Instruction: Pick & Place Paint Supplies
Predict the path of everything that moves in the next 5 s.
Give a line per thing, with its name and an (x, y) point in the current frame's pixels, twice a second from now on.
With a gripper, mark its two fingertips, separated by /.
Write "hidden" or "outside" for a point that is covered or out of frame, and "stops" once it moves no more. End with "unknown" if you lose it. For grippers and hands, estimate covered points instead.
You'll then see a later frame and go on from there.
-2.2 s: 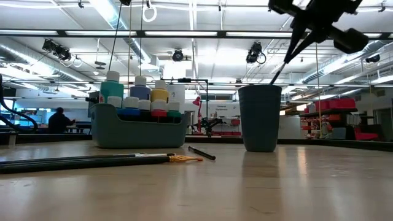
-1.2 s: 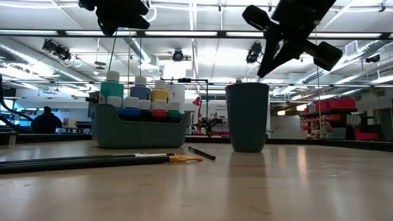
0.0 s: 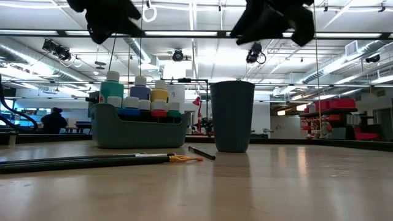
robot's left gripper: (143, 32)/(142, 16) (136, 48)/(134, 32) (137, 44)/(135, 27) (145, 35)/(145, 18) (146, 38)/(148, 21) (150, 84)/(150, 76) (127, 127)/(125, 120) outside outside outside outside
robot's right gripper: (238, 44)/(231, 37) outside outside (235, 2)/(225, 7) stops

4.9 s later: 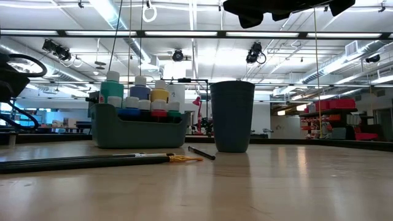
paintbrush with gold ferrule: hidden hidden (86, 63) (193, 31) (231, 20) (220, 79) (223, 104) (226, 109) stops
robot's left gripper: outside outside (148, 15)/(148, 14) outside outside (220, 31)/(221, 31) (216, 49)/(218, 47) (223, 43)/(226, 40) (209, 36)/(209, 34) (137, 49)/(137, 48) (125, 21)/(125, 21)
robot's right gripper: (235, 1)/(225, 7) (235, 1)/(225, 6) (236, 5)/(227, 10) (287, 41)/(274, 44) (298, 64)/(284, 65) (297, 63)/(283, 64) (283, 45)/(270, 48) (278, 37)/(266, 40) stops

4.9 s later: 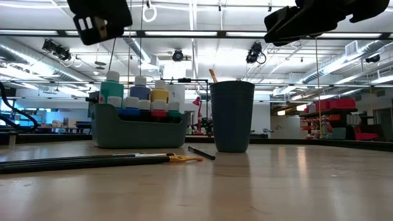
robot's left gripper: (126, 24)/(126, 24) (136, 34)/(135, 30) (158, 65)/(158, 61) (149, 93)/(148, 87) (148, 122)/(146, 118) (157, 139)/(155, 140) (146, 150)/(144, 151) (144, 150)/(143, 152) (155, 139)/(154, 140) (137, 151)/(138, 152) (137, 152)/(137, 152)

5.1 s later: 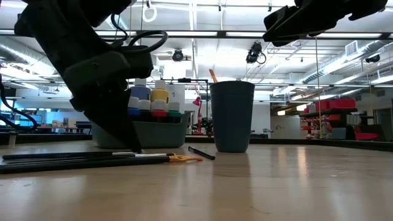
dark-bristled paintbrush with silver ferrule: (72, 155) (81, 154) (80, 154) (80, 154) (80, 154) (80, 154) (80, 155) (78, 154) (129, 66) (186, 0) (192, 0)
robot's left gripper: (138, 150)/(138, 150) (143, 148)/(143, 148) (149, 143)/(150, 143) (149, 143)/(152, 142) (140, 152)/(142, 153) (147, 154)/(149, 155) (139, 167)/(140, 168) (137, 161)/(137, 161) (174, 57)/(174, 56) outside outside
robot's right gripper: (275, 34)/(264, 39) (275, 34)/(264, 39) (275, 34)/(264, 39) (275, 34)/(264, 39) (275, 34)/(264, 39) (275, 34)/(264, 39) (275, 33)/(264, 38) (275, 33)/(264, 38) (261, 8)/(252, 15) outside outside

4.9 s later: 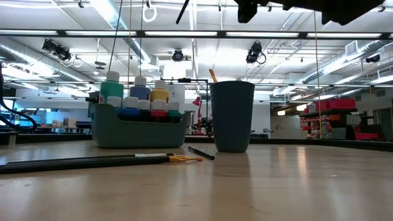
dark-bristled paintbrush with silver ferrule: (192, 0) (194, 0) (197, 0) (208, 8) (219, 15) (228, 79) (229, 101) (228, 113) (228, 113) hidden (228, 113)
robot's left gripper: outside outside outside outside outside outside (203, 36)/(204, 31) (183, 46)/(181, 38) (157, 75)/(156, 71) stops
robot's right gripper: outside outside outside outside (213, 4)/(213, 5) (218, 57)/(218, 58) (217, 79)/(218, 79) (216, 73)/(218, 74) outside (214, 78)/(200, 82) (199, 144)/(193, 138)

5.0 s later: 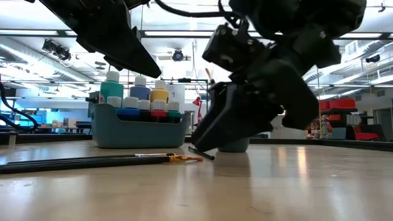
orange-tipped paintbrush with gold ferrule: (98, 164) (98, 164) (98, 159) (123, 126) (183, 46) (229, 44) (244, 37) (242, 49) (241, 60) (240, 73) (238, 83)
robot's left gripper: (160, 75)/(158, 72) (160, 75)/(158, 72) (159, 75)/(158, 72) (160, 75)/(158, 72) (162, 74)/(161, 72) (163, 74)/(162, 72) (164, 74)/(163, 72) (169, 76)/(170, 74) (172, 73)/(173, 71) (174, 71)/(174, 68) (174, 69)/(175, 66)
robot's right gripper: (199, 144)/(193, 138) (201, 164)/(195, 159) (204, 163)/(204, 163) (216, 105)/(216, 105) (250, 35)/(250, 35) (263, 21)/(263, 21) (274, 7)/(274, 7) (271, 32)/(271, 32) (263, 22)/(263, 22) (262, 32)/(262, 32) (261, 43)/(261, 43)

